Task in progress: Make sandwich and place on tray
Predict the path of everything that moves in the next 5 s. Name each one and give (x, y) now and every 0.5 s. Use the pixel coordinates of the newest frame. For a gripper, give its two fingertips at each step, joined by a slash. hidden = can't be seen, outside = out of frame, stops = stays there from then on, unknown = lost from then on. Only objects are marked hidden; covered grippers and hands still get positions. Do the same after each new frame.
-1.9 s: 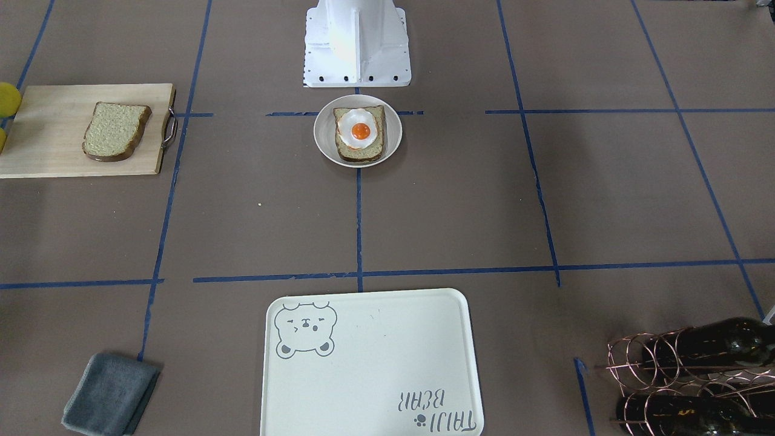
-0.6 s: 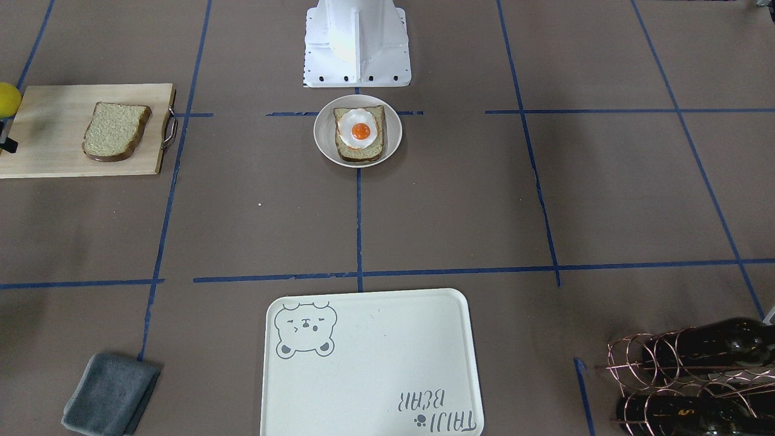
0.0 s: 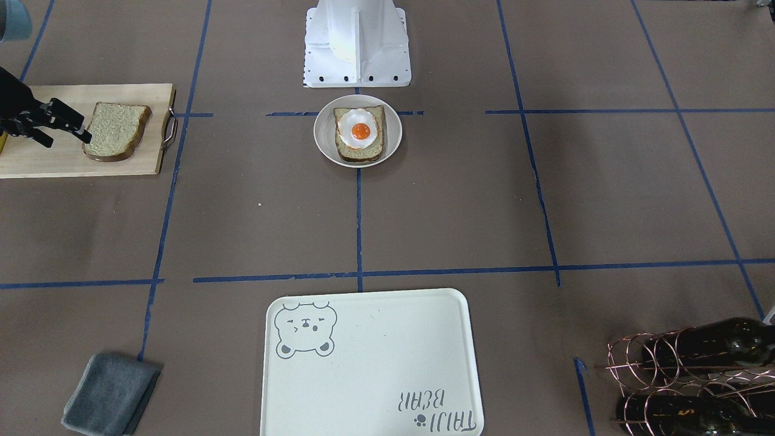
plain bread slice: (116, 131) (116, 131) (116, 131) (117, 131) (120, 132) (122, 132) (162, 128) (203, 123) (254, 121) (316, 122) (341, 125)
robot's right gripper: (89, 140)/(53, 144) (115, 135)/(82, 137) (110, 133)/(83, 134) (105, 134)/(93, 135) (106, 135)/(96, 135) (104, 135)/(101, 135) (112, 126)/(108, 127) (160, 124)/(158, 125) (252, 130)/(250, 131) (315, 127)/(312, 128) (328, 131)/(325, 132)

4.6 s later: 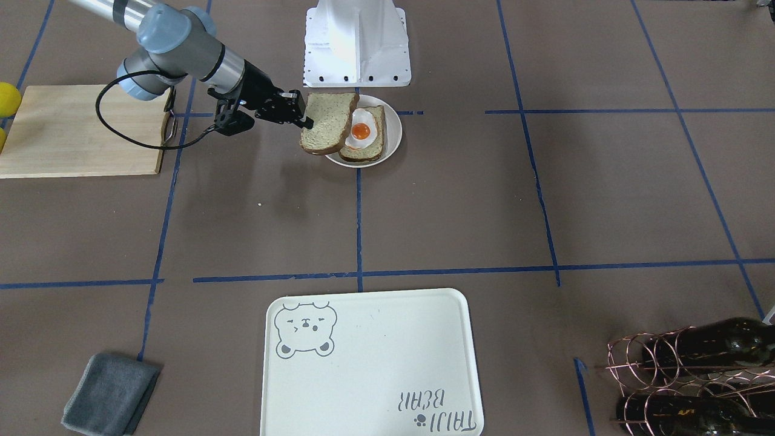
plain bread slice: (328, 122) (344, 126) (359, 130) stops
robot's left gripper: outside outside outside outside/(761, 147) (732, 172)/(695, 154) (633, 160)/(604, 148) (529, 145)/(501, 135) (451, 133)/(421, 128) (420, 126)/(390, 126) (412, 126)/(389, 127) (407, 127)/(390, 128)
robot's right gripper: (321, 128)/(318, 129) (330, 132)/(327, 132) (340, 132)/(337, 133) (346, 132)/(335, 135) (324, 117)/(297, 125) (229, 134)/(202, 137) (149, 167)/(122, 169) (132, 179)/(105, 180) (130, 183)/(102, 184) stops

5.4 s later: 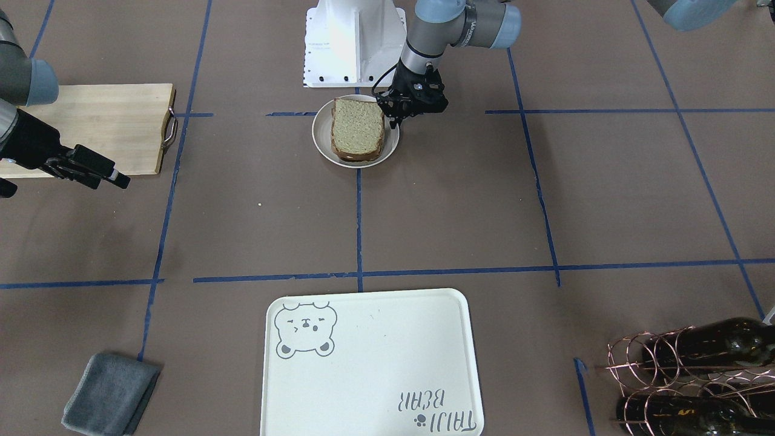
plain bread slice: (357, 130) (342, 154) (328, 181) (346, 248) (364, 314) (373, 348) (375, 354) stops
white round plate: (356, 131) (340, 154) (327, 180) (343, 245) (358, 311) (365, 343) (365, 349) stops
bread slice with egg topping: (357, 133) (342, 157) (328, 183) (342, 246) (356, 309) (362, 341) (361, 347) stops
robot's left gripper: (393, 126)/(391, 126) (369, 117)/(367, 117) (365, 161)/(363, 161) (374, 242)/(373, 243) (384, 283)/(383, 285) (388, 295)/(387, 297) (388, 294)/(384, 300) (415, 258)/(410, 263) (482, 200)/(474, 201) (661, 191)/(650, 189) outside
robot's right gripper: (129, 185)/(102, 185) (128, 183)/(100, 184) (123, 178)/(96, 181) (121, 177)/(95, 179) (122, 176)/(96, 179) (121, 177)/(95, 179) (122, 178)/(95, 181) (116, 183)/(89, 184) (62, 202)/(31, 202) outside outside

